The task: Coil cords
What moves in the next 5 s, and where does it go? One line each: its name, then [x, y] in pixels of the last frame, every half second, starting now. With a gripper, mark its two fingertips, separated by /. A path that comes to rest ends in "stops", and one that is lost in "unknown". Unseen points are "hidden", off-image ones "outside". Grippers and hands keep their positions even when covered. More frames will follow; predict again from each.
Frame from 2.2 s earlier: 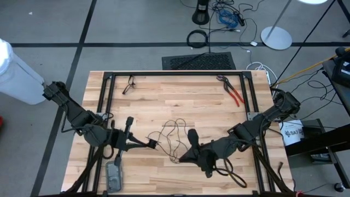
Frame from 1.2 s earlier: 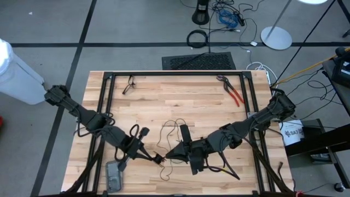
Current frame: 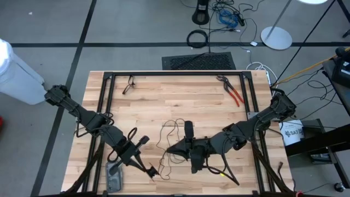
black spool: [152, 172] [154, 176] [154, 175] [154, 175] [153, 173] [150, 169] [148, 156] [145, 152] stops
robot's left gripper: [145, 171]/[145, 171] [148, 174]/[148, 174] [143, 180]/[143, 180] [141, 183]/[141, 183] [145, 172]/[145, 172] [141, 170]/[141, 170] [143, 154]/[143, 154] [137, 154]/[137, 154] stops
robot's right gripper: [167, 150]/[167, 150] [160, 152]/[160, 152] [157, 152]/[157, 152] [156, 154]/[155, 154] [164, 156]/[164, 156] [168, 162]/[168, 162] [157, 158]/[156, 156] [151, 157]/[150, 152] [151, 160]/[150, 156] [149, 161]/[147, 157] [150, 158]/[150, 158]

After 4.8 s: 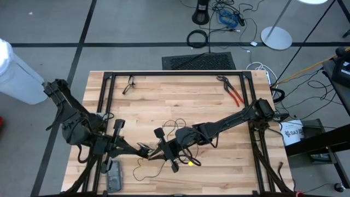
black spool: [144, 151] [145, 150] [146, 144] [149, 141] [155, 152] [159, 161] [155, 157] [157, 147] [155, 140] [156, 136] [154, 139]
robot's left gripper: [138, 153]/[137, 153] [138, 153]/[138, 153] [141, 143]/[141, 143] [143, 140]/[143, 140] [148, 153]/[148, 153] [152, 161]/[152, 161] [148, 157]/[148, 157] [151, 147]/[151, 147] [149, 142]/[149, 142] [150, 135]/[150, 136] [149, 137]/[149, 137]
robot's right gripper: [148, 159]/[148, 158] [158, 157]/[158, 157] [169, 163]/[169, 163] [170, 157]/[170, 157] [167, 152]/[167, 152] [160, 147]/[160, 147] [162, 146]/[162, 146] [165, 149]/[165, 149] [167, 151]/[167, 151] [169, 151]/[169, 151] [170, 154]/[170, 154]

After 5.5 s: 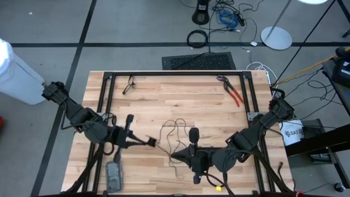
black spool: [152, 142] [155, 163] [160, 167] [162, 170] [159, 176] [160, 171] [155, 149] [144, 129] [138, 130] stops
thin black cord: [173, 147] [172, 147] [172, 147] [172, 148] [172, 148] [172, 149] [170, 149] [167, 144] stops
robot's left gripper: [146, 143]/[146, 143] [148, 163]/[148, 163] [153, 167]/[153, 167] [155, 169]/[155, 169] [152, 174]/[152, 174] [153, 170]/[153, 171] [148, 148]/[148, 148] [139, 134]/[139, 134] [132, 135]/[132, 135] stops
robot's right gripper: [172, 155]/[172, 155] [168, 150]/[168, 150] [161, 148]/[161, 148] [158, 150]/[158, 150] [158, 159]/[158, 159] [160, 161]/[160, 161] [162, 156]/[162, 155] [159, 149]/[158, 145] [141, 150]/[141, 146] [138, 149]/[137, 144] [138, 149]/[137, 143]

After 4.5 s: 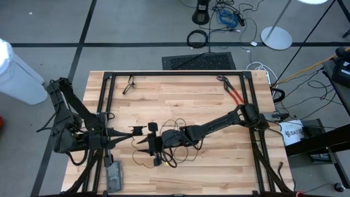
black spool: [138, 131] [138, 131] [138, 131] [137, 139] [135, 148] [134, 156] [139, 160] [144, 163] [147, 169] [148, 175] [148, 181]
thin black cord: [166, 144] [166, 144] [166, 144] [167, 145] [169, 145] [170, 146] [172, 147] stops
robot's left gripper: [132, 135]/[132, 136] [132, 135]/[132, 135] [132, 135]/[132, 136] [132, 135]/[132, 136] [132, 136]/[133, 136] [128, 156]/[128, 156] [132, 155]/[132, 155] [137, 158]/[137, 158] [141, 169]/[141, 169] [142, 173]/[142, 174] [141, 178]/[141, 178]
robot's right gripper: [138, 149]/[137, 144] [138, 149]/[137, 143] [137, 151]/[136, 145] [136, 148]/[136, 147] [154, 155]/[154, 155] [171, 169]/[171, 169] [172, 177]/[172, 177] [173, 179]/[173, 179] [158, 169]/[158, 169] [150, 159]/[150, 159] [150, 162]/[150, 162]

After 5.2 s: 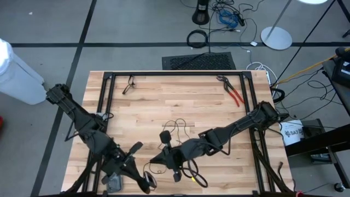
black spool: [147, 182] [147, 177] [143, 164] [142, 158] [142, 154] [142, 151] [142, 150] [138, 158] [137, 166] [141, 163] [144, 168]
robot's left gripper: [140, 181]/[140, 181] [139, 180]/[139, 180] [134, 166]/[134, 167] [135, 154]/[135, 154] [135, 153]/[135, 153] [135, 153]/[135, 153] [135, 152]/[135, 152] [134, 153]/[134, 153] [125, 173]/[125, 173] [136, 158]/[136, 159] [138, 169]/[138, 169]
robot's right gripper: [150, 161]/[150, 161] [155, 168]/[155, 168] [160, 170]/[160, 170] [164, 171]/[164, 171] [158, 160]/[158, 159] [154, 162]/[152, 157] [152, 162]/[150, 159] [158, 161]/[158, 161] [160, 170]/[160, 170] [165, 185]/[165, 185] [157, 181]/[157, 181]

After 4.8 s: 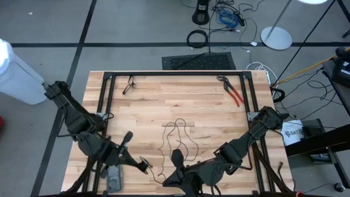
black spool: [143, 166] [145, 173] [145, 183] [146, 186] [150, 178] [146, 172] [141, 166] [136, 161] stops
robot's left gripper: [137, 165]/[137, 165] [140, 172]/[140, 172] [139, 181]/[139, 181] [139, 185]/[139, 185] [143, 177]/[143, 177] [138, 170]/[138, 170] [135, 164]/[135, 164] [130, 161]/[130, 162] stops
robot's right gripper: [163, 184]/[163, 184] [149, 176]/[149, 176] [145, 163]/[145, 163] [144, 169]/[144, 169] [150, 171]/[150, 171] [156, 168]/[155, 166] [168, 172]/[166, 168] [156, 163]/[154, 159] [151, 155]/[150, 150] [151, 153]/[149, 148] [149, 154]/[147, 147]

